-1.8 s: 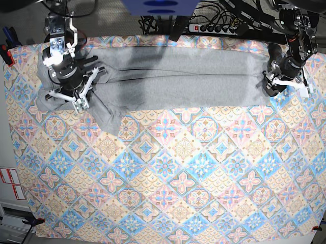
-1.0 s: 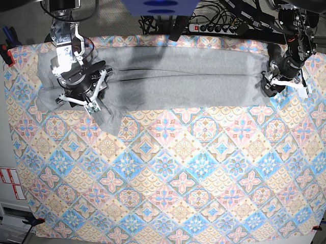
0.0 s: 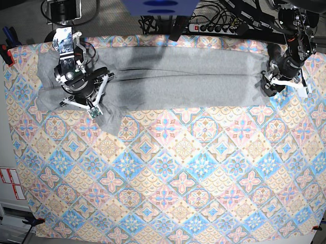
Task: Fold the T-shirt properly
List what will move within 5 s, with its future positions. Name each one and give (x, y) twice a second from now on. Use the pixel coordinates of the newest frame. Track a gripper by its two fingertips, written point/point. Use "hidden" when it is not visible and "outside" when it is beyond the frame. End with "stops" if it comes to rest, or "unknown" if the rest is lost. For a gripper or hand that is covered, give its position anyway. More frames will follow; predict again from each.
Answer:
robot's left gripper: (273, 88)/(264, 94) (273, 88)/(264, 94) (273, 88)/(265, 94) (273, 88)/(265, 94) (273, 88)/(265, 94) (273, 88)/(265, 94) (274, 88)/(266, 95) (287, 91)/(278, 96) (267, 84)/(255, 86) (264, 84)/(253, 86) (250, 84)/(249, 84)
robot's right gripper: (96, 97)/(93, 99) (95, 106)/(94, 106) (92, 77)/(92, 78) (93, 68)/(93, 68) (93, 71)/(87, 74) (111, 95)/(105, 98) (112, 89)/(111, 90) (111, 95)/(110, 95) stops

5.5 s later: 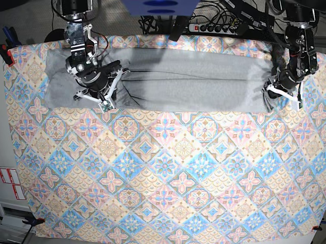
grey T-shirt with black lettering: (156, 81) (156, 82) (146, 81) (139, 81) (138, 81) (137, 81) (138, 81) (138, 81) (137, 80) stops
robot's left gripper: (269, 94)/(268, 94) (266, 102)/(264, 102) (207, 97)/(206, 97) (183, 96)/(181, 95) (179, 94)/(177, 94) (181, 102)/(178, 101) (180, 93)/(173, 91) (175, 89)/(168, 87) (176, 64)/(170, 61) (182, 63)/(177, 60) (213, 89)/(208, 88)
robot's right gripper: (111, 94)/(110, 94) (110, 101)/(109, 102) (79, 102)/(79, 103) (75, 102)/(74, 102) (75, 102)/(74, 103) (75, 103)/(74, 104) (75, 104)/(74, 104) (75, 104)/(74, 104) (75, 105)/(75, 105) (72, 104)/(71, 104) (58, 89)/(50, 89)

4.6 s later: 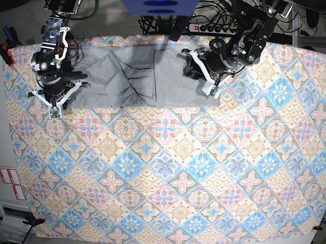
robot's left gripper: (190, 72)/(185, 70) (212, 89)/(207, 88) (213, 86)/(208, 85) (213, 86)/(208, 85) (213, 86)/(208, 86) (213, 86)/(208, 85) (213, 86)/(208, 85) (213, 86)/(208, 85) (211, 86)/(206, 85) (211, 87)/(206, 86) (212, 89)/(207, 88)
robot's right gripper: (66, 103)/(65, 103) (60, 86)/(48, 87) (60, 83)/(49, 82) (78, 77)/(66, 77) (82, 76)/(72, 74) (80, 79)/(74, 78) (73, 82)/(62, 79) (67, 80)/(51, 77) (70, 81)/(53, 79) (70, 76)/(61, 74) (68, 86)/(67, 85)

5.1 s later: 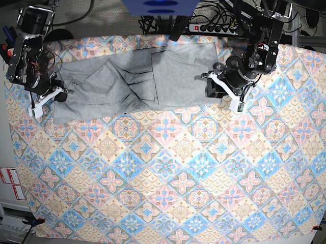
grey T-shirt with black lettering: (137, 82) (123, 86) (138, 85) (146, 84) (154, 83) (157, 82) stops
robot's left gripper: (212, 93)/(207, 92) (221, 97)/(216, 97) (218, 97)/(214, 97) (218, 96)/(214, 95) (231, 98)/(226, 98) (237, 96)/(232, 96) (237, 96)/(232, 96) (216, 88)/(211, 87) (193, 86)/(188, 84) (205, 65)/(200, 63) (189, 78)/(186, 77)
robot's right gripper: (67, 92)/(66, 92) (52, 102)/(51, 101) (91, 98)/(90, 98) (120, 85)/(119, 86) (159, 81)/(158, 82) (177, 83)/(176, 85) (167, 85)/(162, 91) (151, 77)/(146, 83) (147, 79)/(142, 84) (137, 94)/(131, 99) (143, 112)/(142, 113)

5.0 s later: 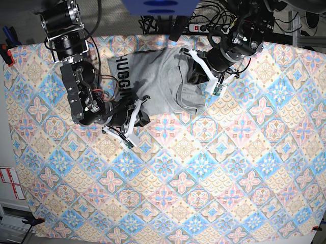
grey T-shirt with black lettering: (158, 82) (158, 82) (157, 82) (157, 82) (156, 83) (154, 83) (157, 91) (159, 97) (163, 102) (164, 103) (158, 105)
robot's left gripper: (189, 78)/(186, 77) (163, 82)/(162, 81) (184, 58)/(184, 57) (173, 56)/(173, 56) (176, 58)/(176, 57) (177, 64)/(176, 64) (188, 80)/(188, 80) (184, 116)/(183, 116) (187, 130)/(186, 129) (235, 102)/(234, 102) (240, 99)/(239, 99)
robot's right gripper: (143, 112)/(142, 113) (144, 118)/(144, 118) (142, 110)/(141, 110) (155, 104)/(155, 104) (145, 104)/(145, 105) (124, 112)/(123, 112) (115, 102)/(115, 102) (115, 84)/(115, 84) (122, 95)/(122, 95) (175, 93)/(175, 93) (193, 92)/(193, 92)

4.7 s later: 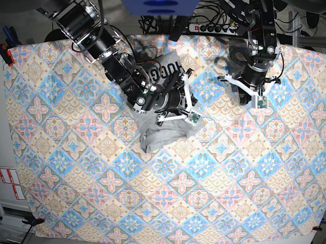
grey T-shirt with black lettering: (164, 103) (155, 107) (139, 110) (118, 115) (98, 119) stops
robot's left gripper: (239, 101)/(238, 101) (240, 100)/(239, 100) (240, 100)/(240, 100) (240, 100)/(240, 100) (236, 87)/(235, 87) (232, 56)/(232, 56) (235, 23)/(235, 23) (235, 6)/(235, 6) outside (213, 5)/(212, 5) (213, 7)/(212, 7)
robot's right gripper: (186, 97)/(186, 97) (185, 89)/(185, 89) (140, 112)/(140, 112) (116, 117)/(116, 117) (105, 116)/(105, 116) (70, 71)/(70, 71) (63, 19)/(63, 19) outside outside outside (122, 4)/(122, 4)

